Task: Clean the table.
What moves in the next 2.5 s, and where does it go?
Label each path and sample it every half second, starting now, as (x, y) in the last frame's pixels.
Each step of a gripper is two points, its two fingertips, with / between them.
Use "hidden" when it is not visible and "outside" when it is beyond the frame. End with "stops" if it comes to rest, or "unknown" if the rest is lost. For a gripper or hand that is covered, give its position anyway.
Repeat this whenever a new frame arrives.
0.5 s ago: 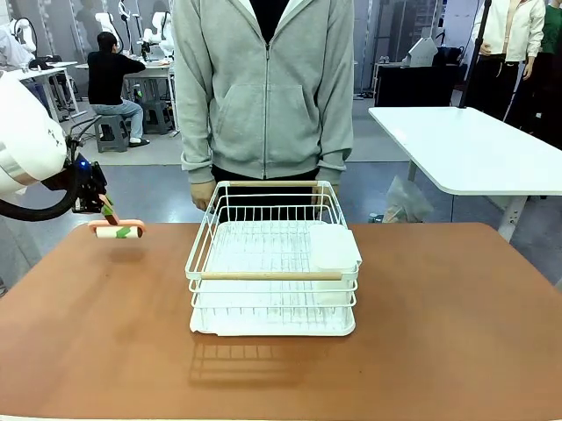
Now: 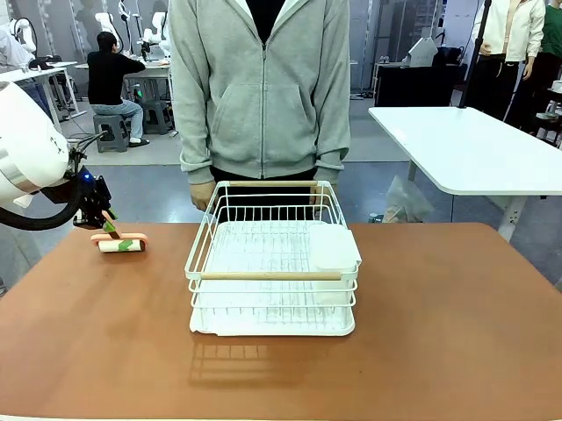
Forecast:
pink lint roller: (118, 239) (118, 243) (118, 247) stops
robot's left gripper: (114, 211)/(106, 234) (103, 215)/(92, 240) (81, 192)/(61, 220) (82, 188)/(61, 215) stops

